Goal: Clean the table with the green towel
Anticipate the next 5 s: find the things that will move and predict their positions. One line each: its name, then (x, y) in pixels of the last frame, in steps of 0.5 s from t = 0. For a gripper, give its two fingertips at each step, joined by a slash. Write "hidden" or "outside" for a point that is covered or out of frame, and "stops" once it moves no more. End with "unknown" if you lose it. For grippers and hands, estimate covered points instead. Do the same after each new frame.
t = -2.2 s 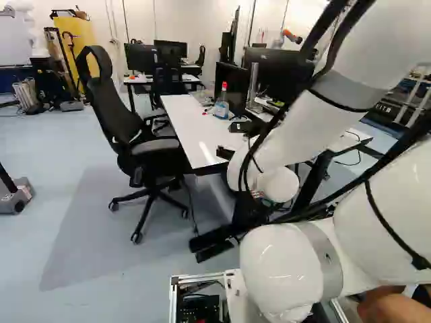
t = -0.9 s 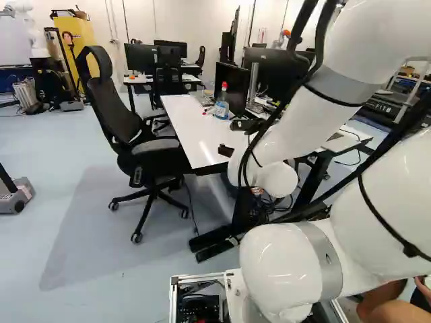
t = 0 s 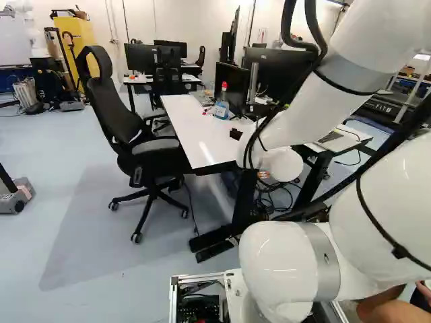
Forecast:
robot's right gripper: (235, 130)/(264, 132) (245, 122)/(274, 124) (249, 119)/(277, 123) (252, 123)/(278, 126) (253, 127)/(279, 130) (252, 130)/(277, 133) (251, 132)/(275, 136) (251, 136)/(274, 139) (251, 136)/(274, 139) (253, 136)/(277, 140) (256, 137)/(272, 140)

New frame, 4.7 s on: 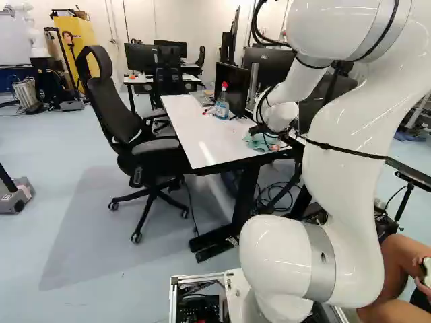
green towel: (263, 141) (263, 139) (262, 139) (262, 135) (259, 128) (256, 124) (254, 122) (250, 119) (245, 117) (243, 117) (243, 120)
robot's right gripper: (253, 136)/(277, 140) (260, 138)/(268, 139) (262, 138)/(266, 139) (262, 132)/(266, 132) (258, 124)/(262, 125) (256, 119)/(260, 119) (254, 119)/(258, 120) (251, 117)/(255, 117) (246, 114)/(249, 115) (244, 114)/(247, 114) (243, 117)/(246, 117)

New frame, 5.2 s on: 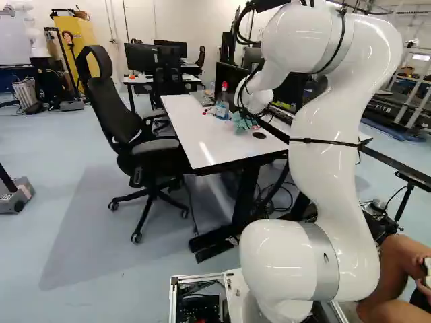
green towel: (242, 122) (242, 124) (242, 126) (241, 128) (241, 128) (242, 129) (242, 129) (242, 129) (241, 129) (235, 127) (228, 125)
robot's right gripper: (243, 119)/(246, 119) (242, 123)/(245, 123) (242, 123)/(245, 123) (242, 125)/(245, 125) (242, 126)/(245, 126) (242, 127)/(245, 128) (242, 129)/(245, 129) (242, 129)/(245, 129) (241, 129)/(245, 129) (236, 126)/(239, 127) (228, 125)/(231, 125)

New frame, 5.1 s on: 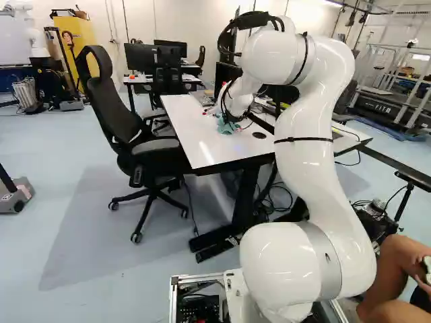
green towel: (227, 125) (225, 127) (230, 130) (238, 131) (241, 129) (235, 126) (228, 124) (224, 126) (223, 129) (227, 129) (231, 130)
robot's right gripper: (226, 125)/(229, 125) (224, 127)/(227, 127) (231, 129)/(234, 130) (239, 130)/(243, 131) (242, 128)/(245, 128) (236, 125)/(239, 125) (228, 124)/(231, 124) (222, 125)/(225, 125) (222, 128)/(225, 128) (229, 129)/(233, 129) (235, 129)/(238, 129)

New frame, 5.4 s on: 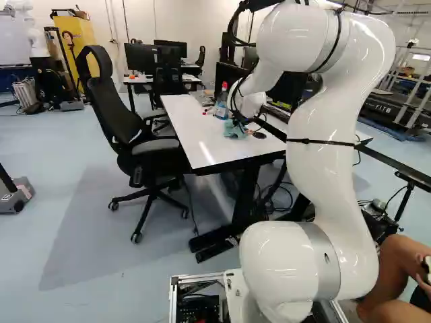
green towel: (235, 130) (234, 132) (235, 135) (236, 136) (239, 135) (246, 134) (253, 133) (262, 133) (268, 135) (270, 140) (270, 141)
robot's right gripper: (235, 127)/(239, 127) (235, 128)/(239, 128) (235, 131)/(239, 131) (235, 133)/(239, 133) (235, 133)/(239, 133) (243, 132)/(247, 132) (252, 130)/(256, 130) (261, 130)/(265, 130) (270, 131)/(274, 132) (266, 130)/(279, 132) (261, 128)/(285, 132)

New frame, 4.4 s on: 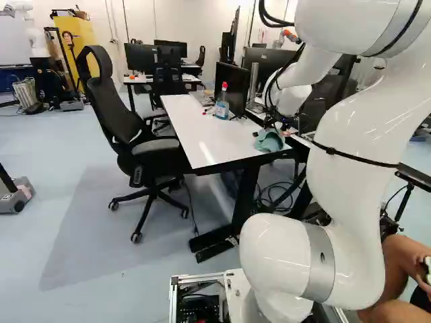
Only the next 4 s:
robot's right gripper: (268, 130)/(276, 132) (261, 128)/(285, 132) (261, 128)/(285, 132) (258, 128)/(283, 132) (253, 129)/(278, 132) (244, 131)/(270, 134) (234, 136)/(260, 138) (226, 142)/(254, 142) (222, 146)/(251, 146)

